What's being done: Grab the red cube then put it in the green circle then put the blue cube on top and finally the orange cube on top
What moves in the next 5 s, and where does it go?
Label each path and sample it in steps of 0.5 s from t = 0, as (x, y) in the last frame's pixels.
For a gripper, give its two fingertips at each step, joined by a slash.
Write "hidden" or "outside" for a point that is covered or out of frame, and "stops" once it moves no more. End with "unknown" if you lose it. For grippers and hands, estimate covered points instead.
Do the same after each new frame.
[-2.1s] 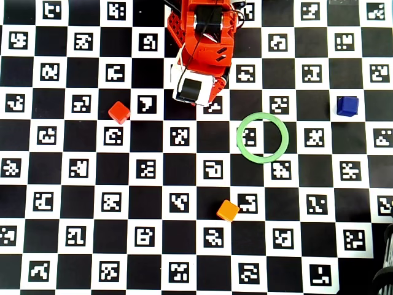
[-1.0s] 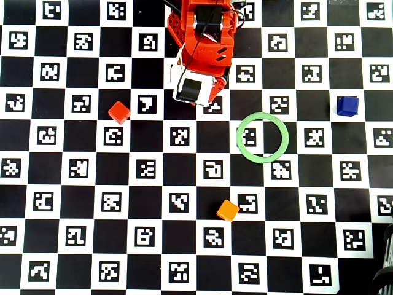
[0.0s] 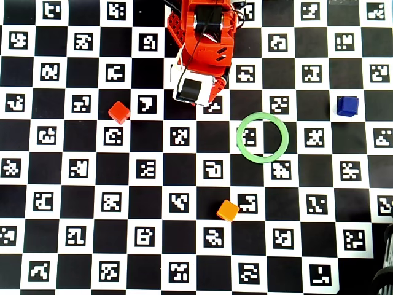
red robot gripper: (193, 105)/(198, 105) (193, 105)/(198, 105) (193, 105)/(198, 105) (196, 105)/(201, 105) (206, 107)/(212, 107) (202, 108)/(209, 108) (185, 77)/(191, 85) (158, 87)/(163, 104) (134, 95)/(139, 120) (126, 102)/(132, 131) (123, 104)/(127, 136)

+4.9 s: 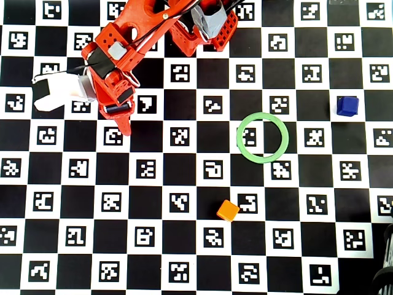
red robot gripper: (123, 104)/(128, 135) (122, 103)/(124, 138) (122, 103)/(122, 139) (122, 105)/(113, 141) (123, 105)/(107, 139) (123, 106)/(109, 133) (123, 105)/(114, 121) (132, 105)/(124, 122) (191, 112)/(187, 130) (250, 119)/(250, 137) (277, 115)/(279, 133)

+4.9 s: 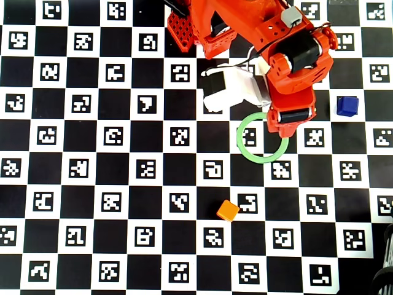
red robot gripper: (278, 113)/(281, 132) (274, 122)/(274, 140) (274, 124)/(276, 142) (274, 127)/(276, 145) (271, 128)/(273, 146) (267, 129)/(269, 147) (265, 128)/(266, 146) (265, 128)/(266, 146) (265, 128)/(265, 150) (265, 128)/(264, 156) (261, 127)/(260, 156)

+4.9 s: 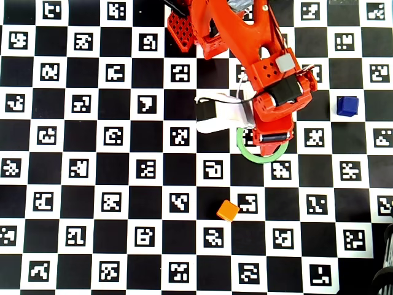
red robot gripper: (265, 127)/(265, 155) (244, 128)/(241, 158) (238, 129)/(236, 160) (244, 127)/(245, 157) (275, 113)/(284, 140) (323, 94)/(337, 119) (355, 87)/(364, 116) (368, 87)/(373, 120) (363, 98)/(361, 135) (355, 99)/(348, 136) (353, 98)/(346, 139)

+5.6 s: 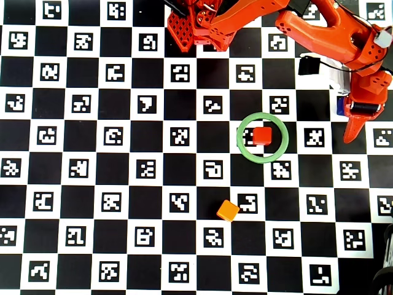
blue cube: (348, 106) (348, 106) (348, 106) (341, 112) (326, 122) (278, 131) (263, 136) (266, 135) stops
red robot gripper: (352, 98)/(346, 143) (351, 98)/(350, 126) (350, 97)/(352, 116) (344, 103)/(347, 122) (329, 112)/(333, 132) (282, 122)/(284, 141) (268, 127)/(268, 147) stops

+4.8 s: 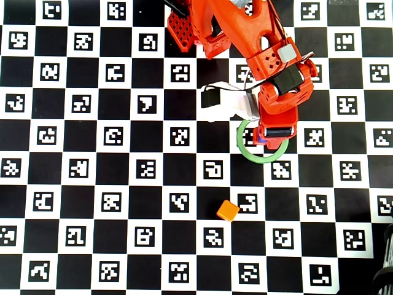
red robot gripper: (270, 125)/(270, 144) (269, 126)/(268, 145) (268, 126)/(266, 150) (268, 126)/(264, 156) (267, 125)/(262, 162) (268, 131)/(264, 171) (269, 138)/(266, 180) (248, 170)/(246, 210) (235, 198)/(233, 236) (231, 202)/(225, 241) (230, 202)/(225, 240)

